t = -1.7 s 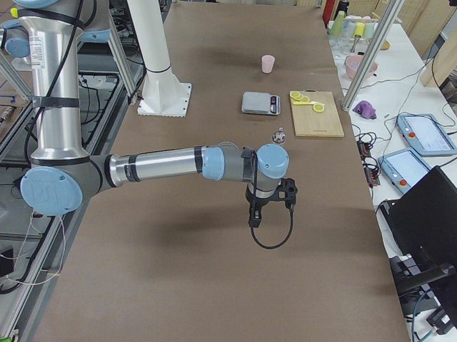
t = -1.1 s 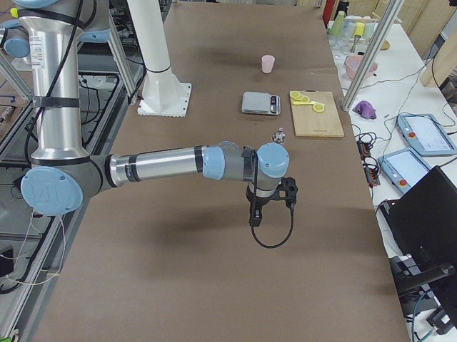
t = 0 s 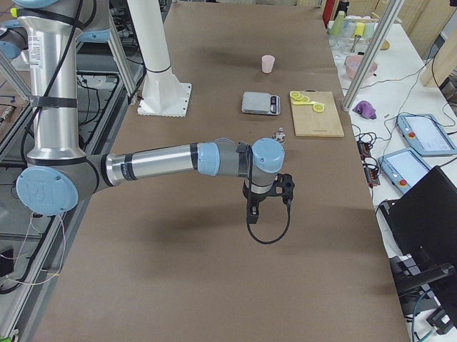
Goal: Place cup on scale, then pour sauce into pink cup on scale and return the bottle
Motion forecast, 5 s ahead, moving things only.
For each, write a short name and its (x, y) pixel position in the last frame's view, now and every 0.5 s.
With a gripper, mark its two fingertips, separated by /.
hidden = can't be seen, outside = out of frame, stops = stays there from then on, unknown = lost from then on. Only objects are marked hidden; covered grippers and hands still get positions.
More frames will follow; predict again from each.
robot's left gripper: outside outside outside outside outside/(270, 3) (271, 14)/(274, 20) (268, 32)/(272, 39) (267, 42)/(270, 50) (266, 51)/(269, 58) (266, 53)/(268, 59) (265, 55)/(267, 60)
robot's right gripper: (250, 195)/(250, 219) (249, 196)/(248, 220) (249, 196)/(248, 220) (248, 193)/(248, 218) (247, 192)/(247, 216) (247, 191)/(247, 215) (248, 190)/(248, 214) (247, 189)/(247, 213) (244, 188)/(243, 212) stops

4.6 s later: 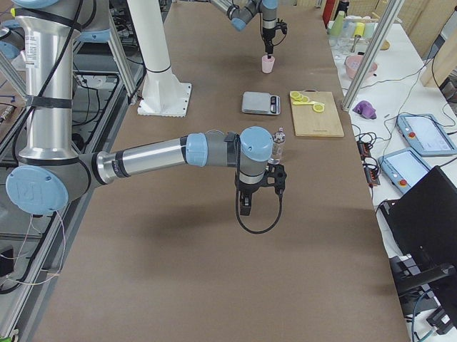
pink cup: (268, 64) (268, 64) (267, 64) (267, 64) (271, 59) (273, 59) (271, 65) (268, 73) (266, 81) (263, 89) (262, 91)
robot's left gripper: (266, 53)/(268, 59) (265, 55)/(266, 61) (264, 58)/(265, 62) (264, 60)/(265, 61) (267, 55)/(268, 55) (273, 53)/(273, 53) (269, 61)/(269, 61) (263, 71)/(263, 71) (259, 80)/(259, 80) (259, 86)/(259, 87) (258, 88)/(258, 88)

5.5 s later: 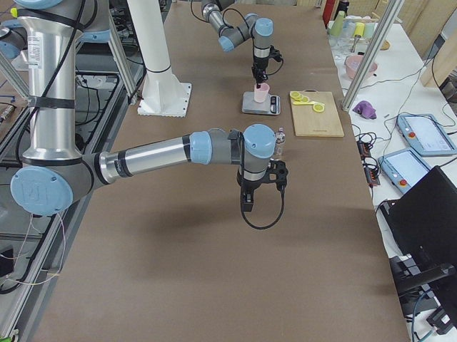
robot's left gripper: (257, 89)/(257, 89) (254, 84)/(260, 90) (253, 66)/(260, 74) (256, 53)/(262, 61) (259, 40)/(263, 49) (258, 36)/(262, 45) (258, 36)/(261, 45) (259, 38)/(262, 46) stops
robot's right gripper: (245, 184)/(245, 207) (245, 184)/(245, 207) (245, 183)/(246, 207) (245, 176)/(247, 199) (245, 143)/(248, 164) (244, 130)/(249, 146) (244, 128)/(251, 144) (249, 141)/(257, 156) (255, 140)/(263, 154) (261, 140)/(268, 154) (264, 145)/(271, 159)

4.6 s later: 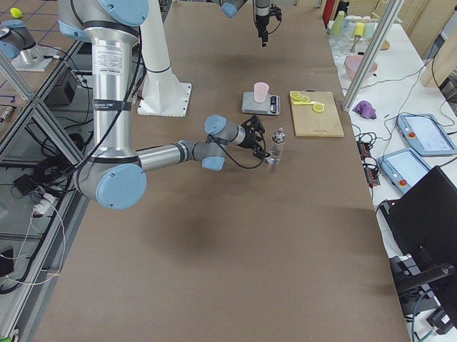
clear glass sauce bottle: (276, 148) (276, 148) (276, 148) (276, 148) (276, 147) (276, 147) (277, 146) (278, 140) (279, 128) (280, 117) (273, 112)
robot's right gripper: (262, 141)/(269, 155) (265, 145)/(272, 159) (266, 142)/(273, 156) (268, 144)/(275, 157) (272, 146)/(279, 159) (275, 144)/(282, 157) (276, 148)/(282, 158) (278, 145)/(283, 154) (282, 135)/(287, 144) (281, 125)/(286, 130) (272, 122)/(276, 121)

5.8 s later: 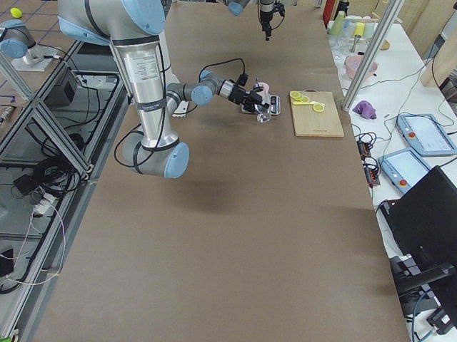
clear glass sauce bottle: (262, 104) (264, 102) (267, 103) (269, 103) (272, 104) (273, 102) (273, 100) (273, 99) (273, 98) stops
robot's right gripper: (265, 114)/(269, 108) (267, 112)/(271, 106) (271, 107)/(274, 99) (275, 113)/(278, 105) (276, 113)/(279, 105) (278, 110)/(280, 101) (280, 108)/(281, 98) (280, 107)/(281, 97) (280, 105)/(281, 95) stops

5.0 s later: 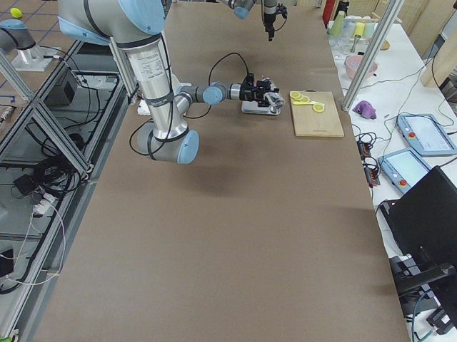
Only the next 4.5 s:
clear glass sauce bottle: (272, 95) (270, 96) (268, 98) (267, 102) (268, 113) (276, 128) (283, 143) (283, 151) (282, 156) (281, 161)
robot's left gripper: (265, 33)/(268, 42) (265, 33)/(269, 41) (266, 31)/(270, 39) (268, 30)/(271, 38) (268, 28)/(272, 36) (268, 26)/(272, 34) (268, 24)/(271, 32) stops
robot's right gripper: (279, 102)/(279, 92) (278, 106)/(278, 98) (275, 108)/(276, 104) (272, 110)/(273, 111) (273, 119)/(274, 125) (279, 131)/(281, 139) (285, 145)/(287, 155) (286, 154)/(288, 164) (284, 159)/(286, 170) (282, 165)/(284, 175)

